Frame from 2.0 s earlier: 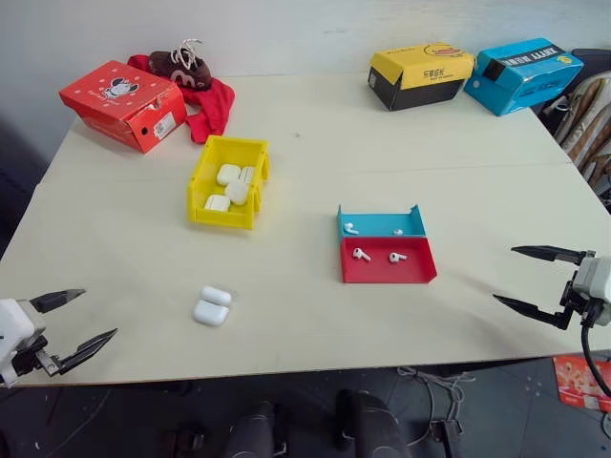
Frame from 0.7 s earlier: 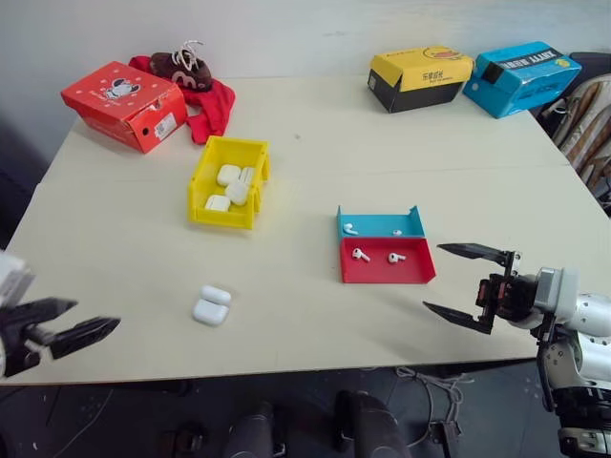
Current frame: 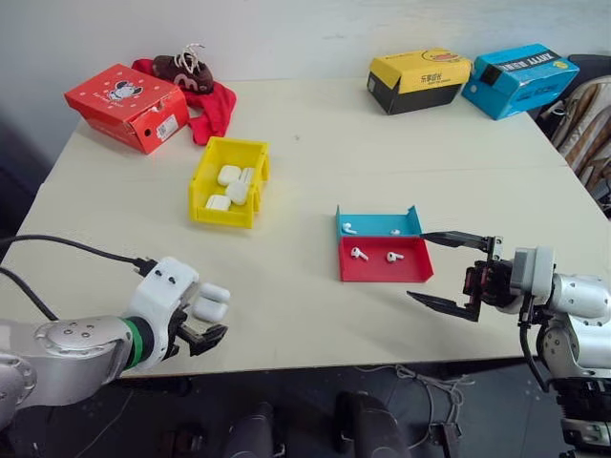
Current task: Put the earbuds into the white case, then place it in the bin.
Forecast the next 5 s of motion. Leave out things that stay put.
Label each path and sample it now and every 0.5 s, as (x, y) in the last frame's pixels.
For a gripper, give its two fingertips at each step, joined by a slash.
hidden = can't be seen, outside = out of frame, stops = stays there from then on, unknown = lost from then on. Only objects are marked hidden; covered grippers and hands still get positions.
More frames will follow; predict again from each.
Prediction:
white earbud charging case: (211, 303) (212, 303) (222, 300) (224, 299) (221, 302) (250, 275) (279, 247) (289, 235) (284, 249) stops
white earbud: (394, 257) (394, 257) (404, 259) (404, 259) (397, 258) (397, 258) (397, 258) (406, 259) stops
white earbud: (396, 232) (396, 232) (407, 235) (406, 235) (399, 233) (399, 233) (399, 233) (409, 234) stops
left gripper: (198, 303)/(227, 327) (198, 306)/(231, 319) (207, 304)/(240, 317) (208, 304)/(240, 315) (204, 305)/(235, 314) (245, 267)/(267, 295) (285, 228)/(299, 277) (298, 213)/(308, 265) (290, 228)/(302, 278) (291, 232)/(303, 282) (290, 233)/(302, 282)
right gripper: (419, 236)/(407, 292) (420, 229)/(406, 286) (430, 227)/(416, 284) (433, 233)/(419, 290) (433, 241)/(421, 297) (456, 246)/(440, 296) (479, 251)/(458, 296) (425, 243)/(415, 285) (401, 248)/(396, 272) stops

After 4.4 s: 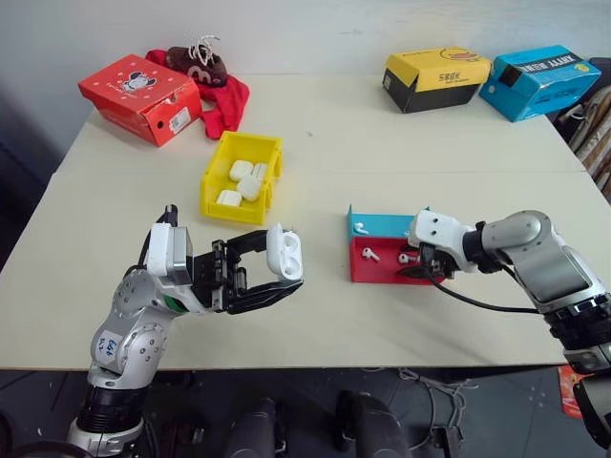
white earbud charging case: (284, 253) (283, 254) (282, 254) (282, 256) (282, 257) (286, 227) (294, 211) (302, 208) (307, 207) (300, 212) (277, 228)
white earbud: (406, 259) (406, 258) (406, 258) (406, 257) (406, 255) (383, 210) (356, 180) (328, 186) (313, 195) (308, 208) (284, 223)
left gripper: (291, 232)/(304, 281) (290, 233)/(302, 282) (289, 234)/(300, 283) (288, 236)/(300, 285) (288, 236)/(300, 285) (292, 211)/(304, 256) (298, 198)/(311, 240) (306, 197)/(320, 237) (311, 198)/(325, 236) (304, 202)/(318, 240) (283, 216)/(293, 255)
right gripper: (401, 249)/(396, 272) (401, 251)/(397, 268) (400, 253)/(398, 265) (400, 253)/(398, 262) (399, 250)/(398, 260) (378, 197)/(379, 206) (352, 161)/(353, 171) (324, 168)/(325, 178) (311, 175)/(310, 186) (340, 187)/(337, 205) (428, 203)/(417, 237)

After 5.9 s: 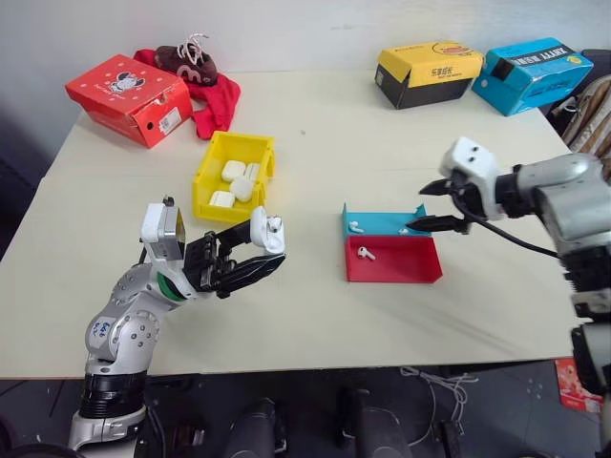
white earbud charging case: (267, 231) (268, 234) (267, 238) (269, 240) (270, 240) (270, 240) (269, 240) (269, 230) (286, 207) (298, 202) (301, 211)
white earbud: (274, 224) (273, 227) (272, 231) (274, 232) (275, 233) (274, 233) (273, 233) (274, 221) (293, 197) (305, 194) (306, 201)
white earbud: (403, 231) (402, 232) (406, 237) (410, 241) (411, 242) (410, 243) (409, 243) (400, 206) (346, 174) (312, 200) (306, 216)
red and blue tray: (390, 246) (390, 248) (390, 253) (390, 256) stops
left gripper: (273, 218)/(285, 256) (274, 221)/(286, 259) (273, 224)/(286, 262) (275, 226)/(288, 264) (276, 226)/(289, 264) (276, 226)/(289, 264) (275, 226)/(288, 264) (276, 215)/(288, 254) (293, 194)/(306, 231) (304, 190)/(317, 227) (305, 198)/(319, 235)
right gripper: (419, 192)/(406, 225) (402, 211)/(396, 230) (407, 225)/(405, 239) (411, 232)/(410, 244) (412, 235)/(411, 246) (411, 238)/(409, 247) (410, 239)/(408, 247) (401, 200)/(397, 210) (351, 166)/(346, 176) (316, 194)/(311, 205) (308, 205)/(304, 218)

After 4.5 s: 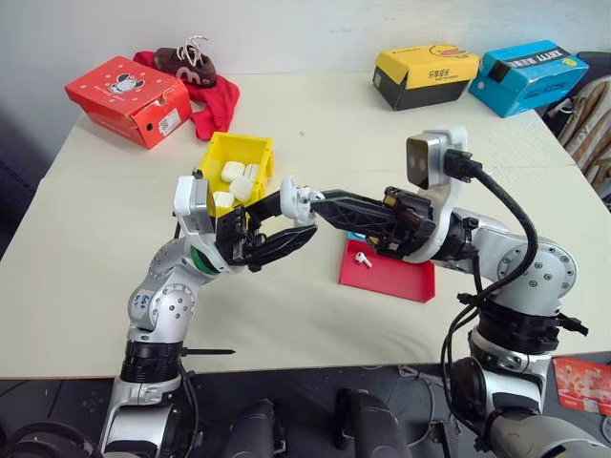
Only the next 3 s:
white earbud charging case: (298, 202) (301, 211) (299, 209) (302, 240) (305, 261) (265, 228) (236, 177)
white earbud: (312, 200) (306, 216) (307, 216) hidden hidden hidden hidden
white earbud: (363, 259) (365, 260) (366, 260) hidden hidden (375, 262) (373, 261)
white earbud: (359, 234) hidden hidden hidden hidden (372, 235) (370, 234)
left gripper: (304, 190)/(317, 227) (305, 198)/(319, 235) (304, 196)/(317, 232) (306, 225)/(316, 262) (308, 245)/(316, 281) (261, 217)/(277, 242) (227, 172)/(251, 183)
right gripper: (316, 194)/(311, 205) (308, 205)/(304, 218) (316, 216)/(318, 236) (302, 229)/(302, 240) (300, 247)/(299, 253) (377, 244)/(370, 255) (468, 223)/(437, 250)

